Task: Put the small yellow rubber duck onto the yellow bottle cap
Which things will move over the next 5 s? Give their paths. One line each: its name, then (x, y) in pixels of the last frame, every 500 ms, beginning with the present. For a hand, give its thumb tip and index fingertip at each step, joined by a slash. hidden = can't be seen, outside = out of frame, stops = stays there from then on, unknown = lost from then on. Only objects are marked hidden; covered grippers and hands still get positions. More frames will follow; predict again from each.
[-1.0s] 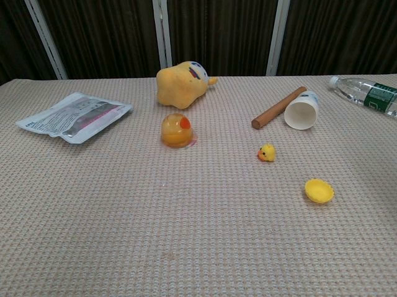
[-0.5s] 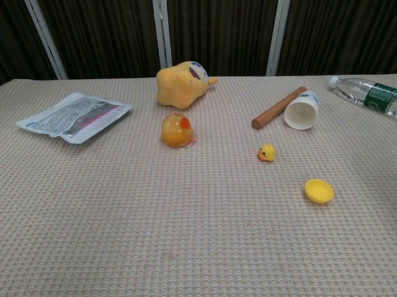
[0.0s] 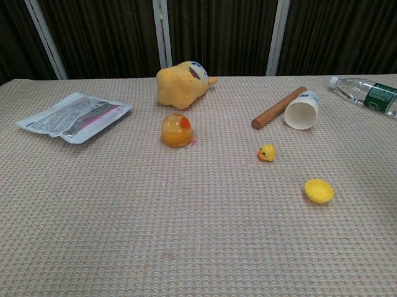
small yellow rubber duck: (267, 153) (267, 153) (267, 153) (267, 153) (267, 153) (267, 153) (267, 153) (268, 151) (272, 148) (295, 144) (316, 157)
robot hand: outside outside (322, 152)/(293, 85) (283, 154)/(262, 102) (269, 157)/(252, 117) (271, 161)/(260, 132) (270, 162)/(264, 140) (271, 161)/(266, 141) (275, 157)/(270, 138) (298, 154)/(293, 133) (319, 169)/(313, 145)

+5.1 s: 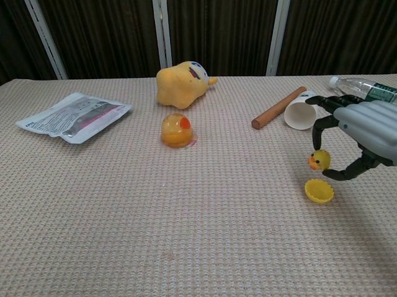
small yellow rubber duck: (319, 160) (312, 173) (306, 186) (306, 186) (313, 181) (316, 183) (317, 185) (318, 186) (319, 187) stops
robot hand: (323, 173)/(317, 148) (315, 186)/(309, 162) (310, 198)/(304, 174) (309, 198)/(303, 174) (316, 192)/(310, 168) (319, 195)/(313, 171) (320, 197)/(315, 173) (321, 197)/(314, 173) (321, 198)/(310, 169) (339, 179)/(317, 126) (365, 148)/(331, 69)

